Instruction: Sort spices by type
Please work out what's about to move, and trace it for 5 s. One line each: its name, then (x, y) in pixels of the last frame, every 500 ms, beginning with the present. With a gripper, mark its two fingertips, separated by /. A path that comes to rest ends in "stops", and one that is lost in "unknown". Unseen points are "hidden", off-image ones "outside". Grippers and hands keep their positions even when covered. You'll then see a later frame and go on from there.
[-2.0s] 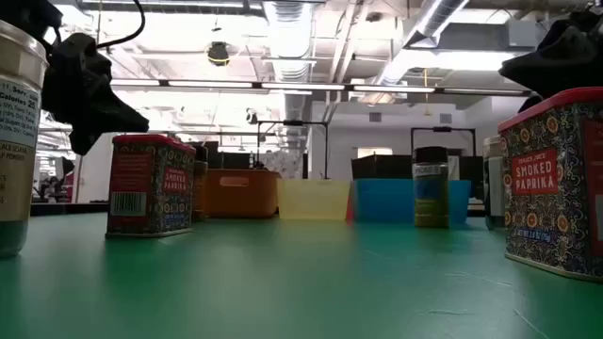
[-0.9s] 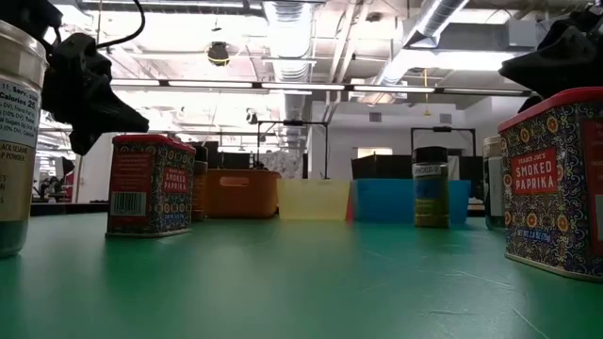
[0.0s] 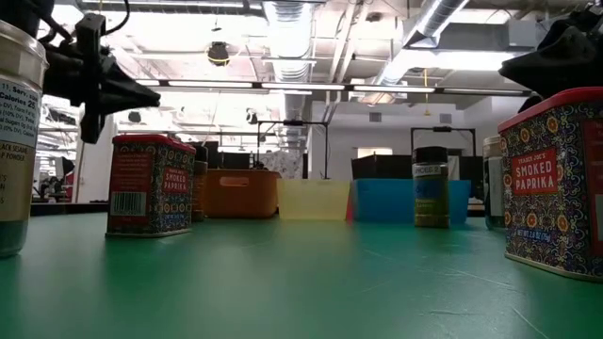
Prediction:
yellow-green spice jar with black cap: (431, 187) (431, 187) (431, 187) (431, 187) (431, 187) (431, 187) (431, 187) (427, 187) (423, 187) (419, 187) (394, 132)
robot's left gripper: (160, 102)/(160, 99) (161, 91)/(162, 89) (171, 43)/(171, 41) (185, 44)/(193, 29) (178, 30)/(191, 10) (178, 29)/(190, 10) (170, 39)/(181, 21) stops
robot's right gripper: (504, 69)/(500, 75) (503, 61)/(499, 68) (499, 1)/(495, 8) (454, 5)/(454, 11) (402, 53)/(406, 74) (423, 128)/(424, 135) (432, 153)/(432, 158) (433, 179)/(433, 183) (415, 176)/(418, 182) (424, 204)/(425, 206) (401, 140)/(401, 146)

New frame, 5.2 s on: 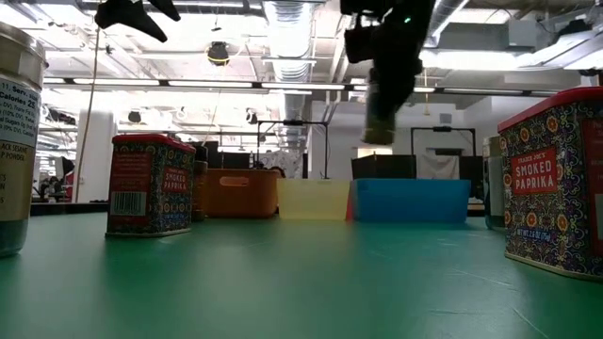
yellow-green spice jar with black cap: (382, 105) (383, 135) (395, 176) (393, 192) stops
orange-brown spice jar with black cap: (194, 184) (194, 184) (194, 184) (194, 184) (194, 184) (194, 184) (194, 184) (203, 172) (214, 157) (248, 128) (303, 113)
robot's left gripper: (169, 40)/(181, 22) (179, 49)/(192, 33) (196, 60)/(214, 49) (194, 65)/(213, 56) (199, 78)/(215, 65) (199, 136)/(219, 126) (187, 153)/(215, 144) (186, 179)/(205, 176) (192, 173)/(203, 170) (249, 120)/(259, 110) (296, 116)/(307, 106)
robot's right gripper: (380, 121)/(383, 127) (377, 144)/(388, 146) (397, 186)/(407, 186) (386, 197)/(398, 196) (380, 154)/(395, 153) (364, 89)/(379, 94) (356, 83)/(371, 89) (354, 82)/(370, 89) (357, 84)/(371, 90) (371, 96)/(387, 101) (390, 86)/(408, 94)

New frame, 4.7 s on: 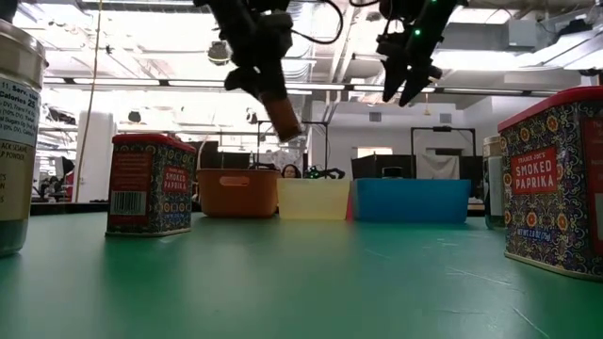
orange-brown spice jar with black cap: (276, 106) (320, 117) (351, 138) (338, 120) (331, 105) (329, 93) (327, 84) (328, 84) (350, 94) (373, 105) (372, 65)
robot's left gripper: (275, 108)/(286, 98) (318, 119)/(329, 109) (343, 141)/(354, 134) (331, 128)/(340, 120) (324, 102)/(333, 90) (321, 87)/(331, 74) (322, 87)/(332, 73) (321, 88)/(332, 73) (311, 83)/(327, 63) (318, 79)/(330, 60) (348, 82)/(357, 57)
robot's right gripper: (383, 101)/(400, 106) (401, 78)/(421, 88) (419, 93)/(443, 106) (397, 77)/(411, 89) (347, 74)/(359, 78) (323, 77)/(339, 78) (313, 79)/(328, 79) (319, 80)/(328, 79) (344, 88)/(354, 89) (359, 92)/(369, 98) (370, 35)/(379, 48)

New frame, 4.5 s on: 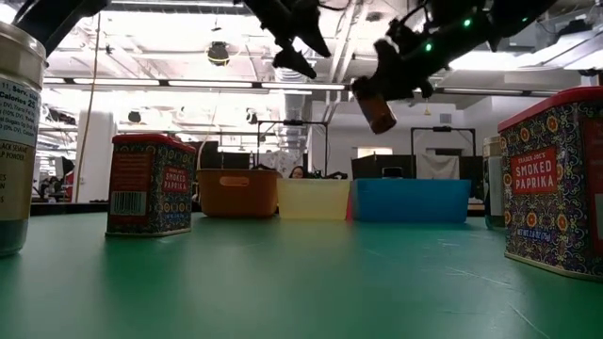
orange-brown spice jar with black cap: (373, 105) (372, 65) (372, 26) (368, 8) (359, 24) (350, 39) (343, 52) (337, 64) (352, 85) (367, 105) (363, 145)
robot's left gripper: (318, 79)/(330, 60) (348, 82)/(357, 57) (363, 66)/(374, 38) (358, 55)/(366, 38) (354, 64)/(360, 50) (342, 74)/(347, 63) (337, 83)/(340, 74) (331, 90)/(334, 81) (323, 88)/(333, 76) (292, 66)/(307, 55) (280, 51)/(295, 45)
robot's right gripper: (359, 92)/(369, 98) (370, 35)/(379, 48) (351, 12)/(359, 30) (351, 9)/(359, 26) (350, 10)/(361, 36) (352, 17)/(363, 45) (339, 20)/(350, 57) (330, 43)/(338, 67) (333, 53)/(341, 71) (354, 98)/(365, 108) (346, 145)/(358, 150)

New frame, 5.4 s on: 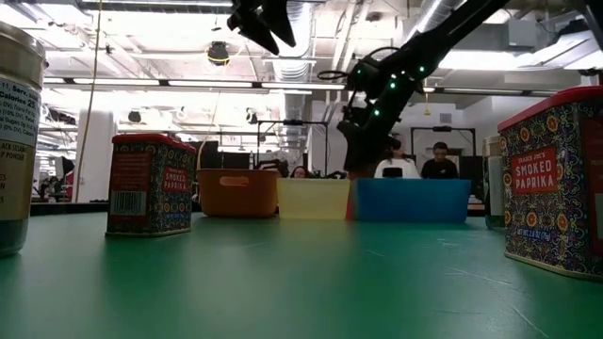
orange-brown spice jar with black cap: (361, 174) (366, 191) stops
glass jar of green herbs: hidden hidden hidden hidden hidden hidden (187, 147) (217, 101) (250, 74) stops
robot's left gripper: (279, 53)/(295, 46) (258, 94)/(271, 86) (232, 134)/(247, 126) (194, 137)/(208, 127) (159, 169)/(165, 166) (163, 180)/(163, 180) (184, 141)/(184, 134) (215, 113)/(212, 100) (255, 81)/(251, 67) (241, 87)/(236, 75) (229, 88)/(225, 76)
robot's right gripper: (344, 171)/(357, 173) (351, 177)/(366, 178) (347, 159)/(363, 162) (325, 104)/(342, 110) (314, 88)/(334, 94) (308, 70)/(333, 80) (301, 52)/(326, 65) (255, 40)/(274, 69) (247, 35)/(267, 62) (271, 45)/(288, 67) (276, 67)/(293, 91)

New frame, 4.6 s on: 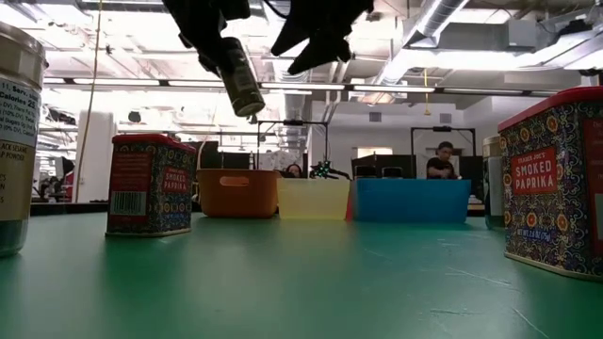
glass jar of green herbs: (239, 77) (249, 75) (259, 73) (270, 69) (281, 57) (293, 56) (321, 41) (323, 20) (303, 19) (300, 15) (318, 14)
robot's left gripper: (239, 86)/(234, 75) (232, 88)/(230, 76) (253, 79)/(262, 63) (266, 77)/(278, 60) (278, 63)/(290, 44) (277, 65)/(291, 41) (259, 41)/(274, 19) (289, 47)/(299, 20) (289, 45)/(304, 27) (293, 33)/(310, 16) (266, 30)/(278, 5)
robot's right gripper: (273, 54)/(289, 74) (275, 64)/(291, 86) (277, 62)/(295, 72) (275, 59)/(292, 66) (281, 66)/(296, 67) (284, 67)/(296, 70) (331, 56)/(343, 64) (307, 7)/(315, 30) (296, 3)/(301, 29) (294, 1)/(299, 26) (310, 14)/(320, 31)

